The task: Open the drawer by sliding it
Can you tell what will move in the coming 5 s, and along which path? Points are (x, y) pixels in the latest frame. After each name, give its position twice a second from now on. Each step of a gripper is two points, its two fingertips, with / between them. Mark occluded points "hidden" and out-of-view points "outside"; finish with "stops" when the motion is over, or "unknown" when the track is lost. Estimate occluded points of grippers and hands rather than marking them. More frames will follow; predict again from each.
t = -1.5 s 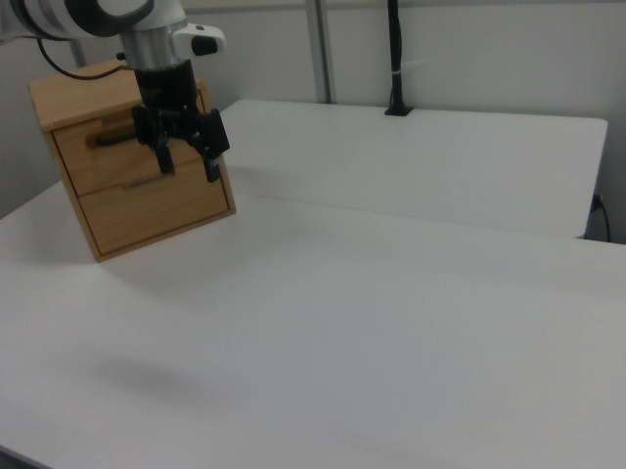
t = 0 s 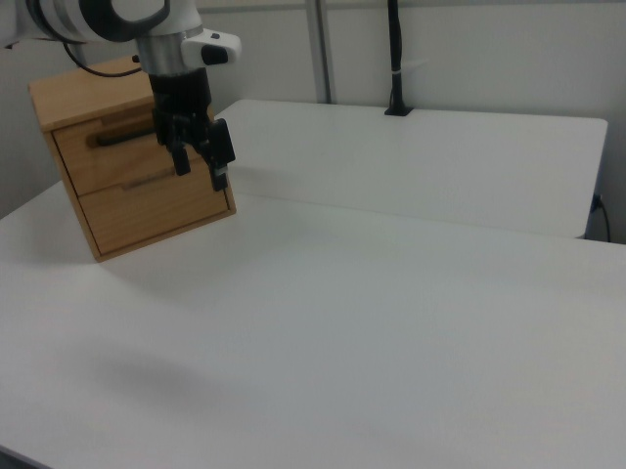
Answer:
gripper: (183, 174)/(220, 189) (174, 161)/(200, 177) (165, 149)/(181, 164) (155, 140)/(166, 155) (143, 134)/(154, 149) (133, 129)/(145, 143) (134, 132)/(146, 147) (129, 135)/(140, 149) (127, 136)/(138, 151) (127, 137)/(137, 151) (129, 132)/(139, 145)

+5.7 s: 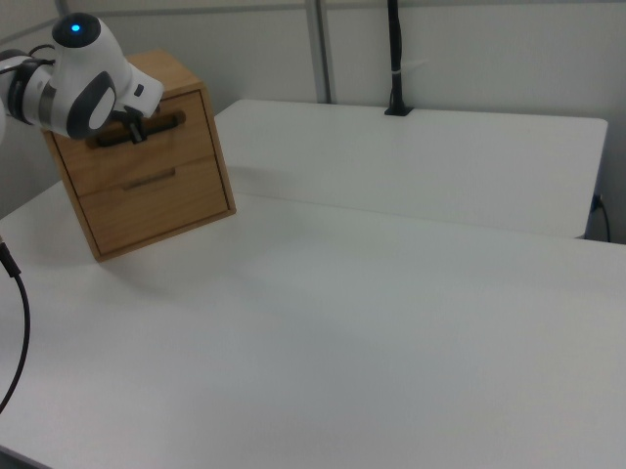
wooden drawer with black handle: (134, 143) (134, 143) (134, 143) (134, 143) (134, 143) (135, 144) (137, 147) (139, 150) (143, 155) (148, 161) (153, 167)
gripper: (130, 129)/(140, 141) (133, 130)/(142, 142) (135, 131)/(145, 144) (135, 133)/(144, 146) (134, 136)/(142, 148) (135, 139)/(142, 151) (137, 142)/(143, 153) (138, 145)/(145, 156) (151, 149)/(158, 160) (168, 155)/(174, 166) (184, 159)/(190, 171)

